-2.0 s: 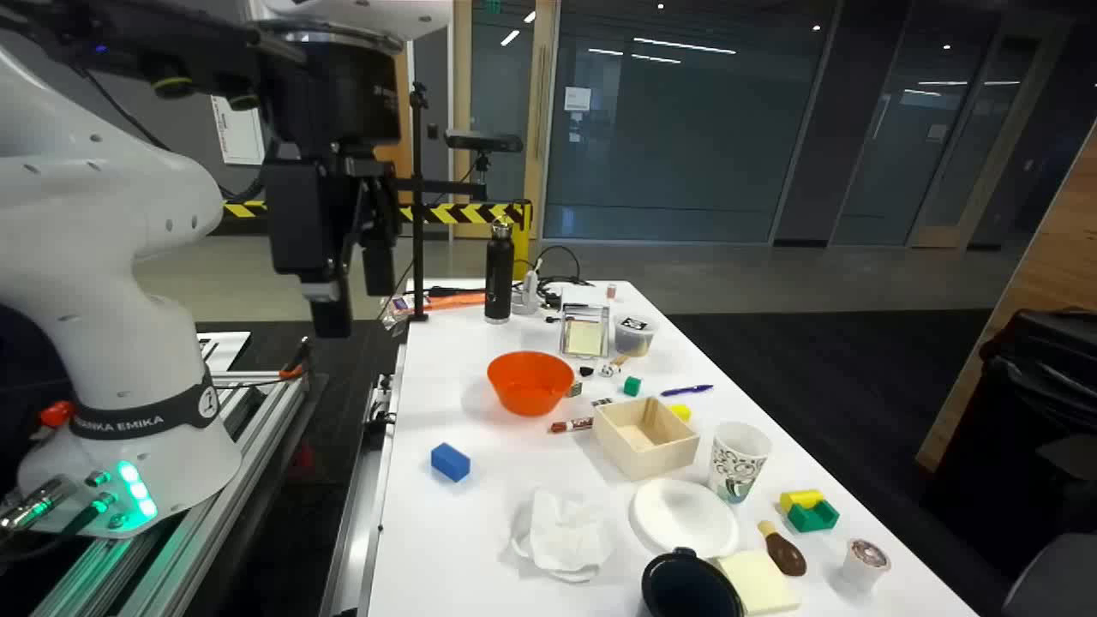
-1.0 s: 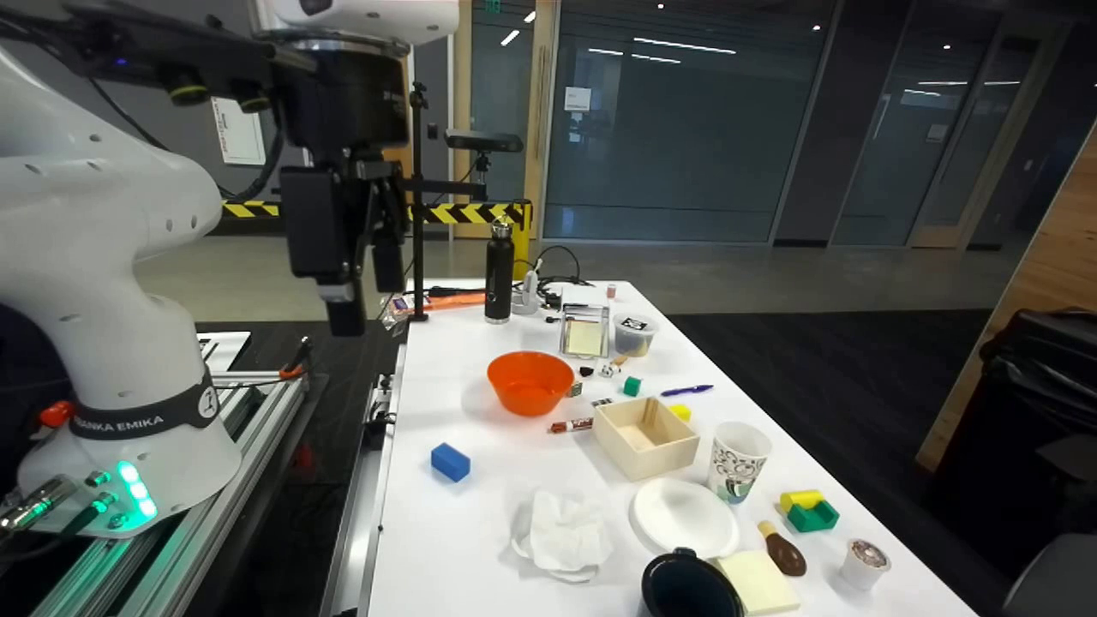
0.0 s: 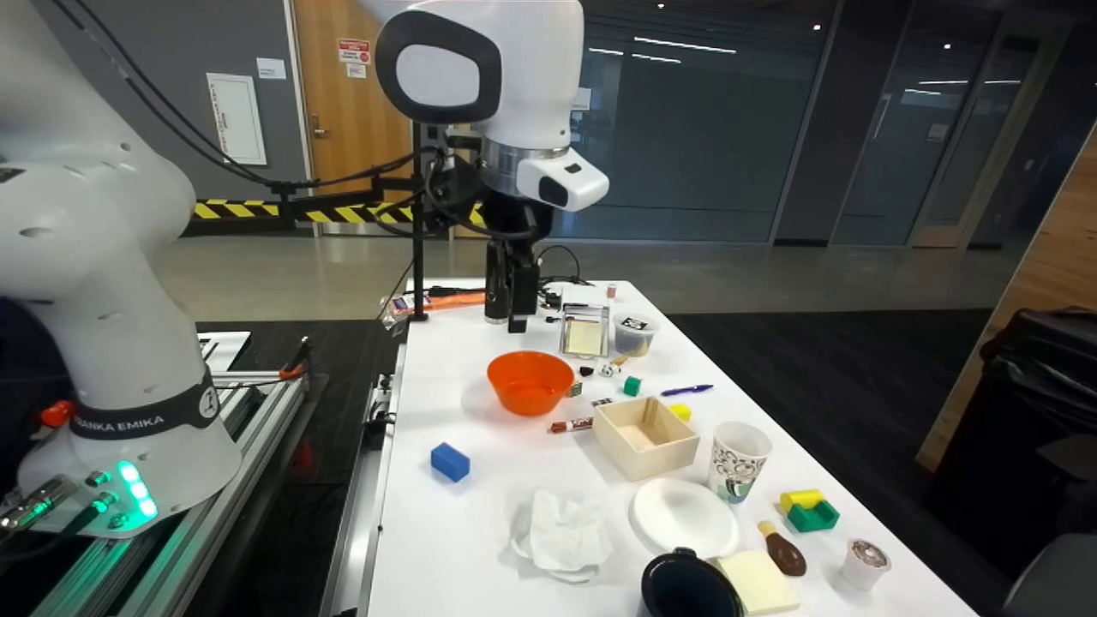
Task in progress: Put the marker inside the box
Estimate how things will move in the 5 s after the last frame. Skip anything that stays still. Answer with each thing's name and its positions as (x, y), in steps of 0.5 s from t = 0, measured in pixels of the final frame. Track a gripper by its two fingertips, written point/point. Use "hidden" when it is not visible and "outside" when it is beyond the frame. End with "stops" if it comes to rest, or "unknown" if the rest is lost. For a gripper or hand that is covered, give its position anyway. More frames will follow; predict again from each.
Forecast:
gripper: (516, 331)/(508, 292) (519, 341)/(508, 298) (555, 340)/(535, 293) (571, 339)/(554, 296) (585, 342)/(575, 302) (588, 344)/(578, 304) (581, 351)/(574, 312) (583, 359)/(578, 322) (583, 358)/(578, 326) (586, 364)/(582, 334) (585, 369)/(582, 343)

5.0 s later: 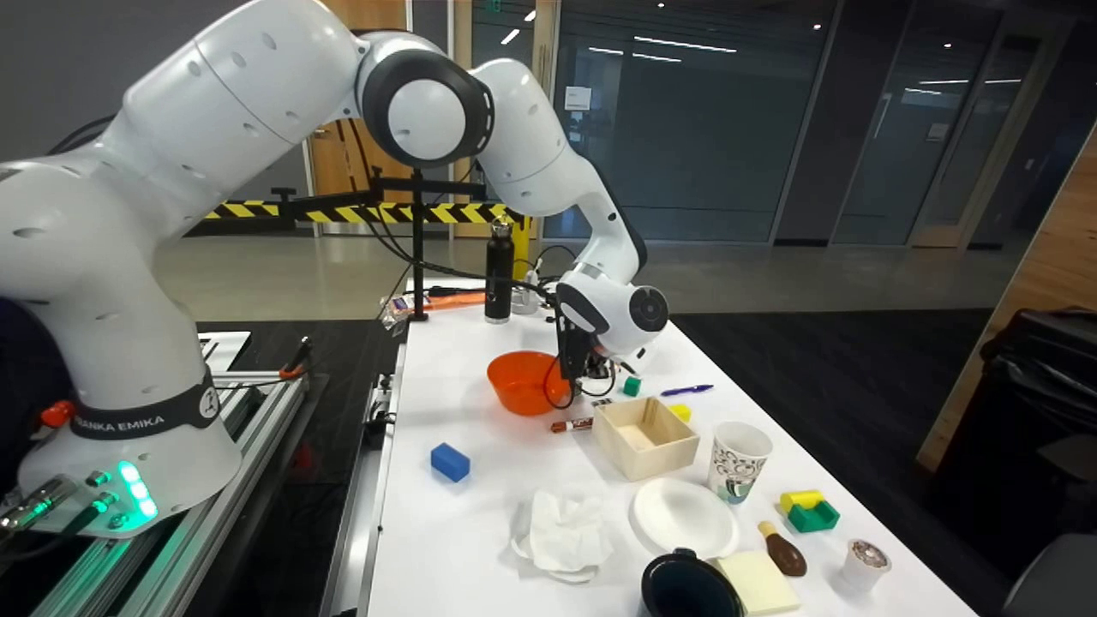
gripper: (585, 369)/(582, 343) (584, 361)/(583, 353) (587, 340)/(586, 337) (577, 325)/(576, 322) (570, 316)/(569, 313) (567, 311)/(566, 309) (570, 310)/(562, 300) (595, 291)/(576, 270) (610, 293)/(589, 270) (623, 302)/(601, 285) (597, 267)/(581, 255)

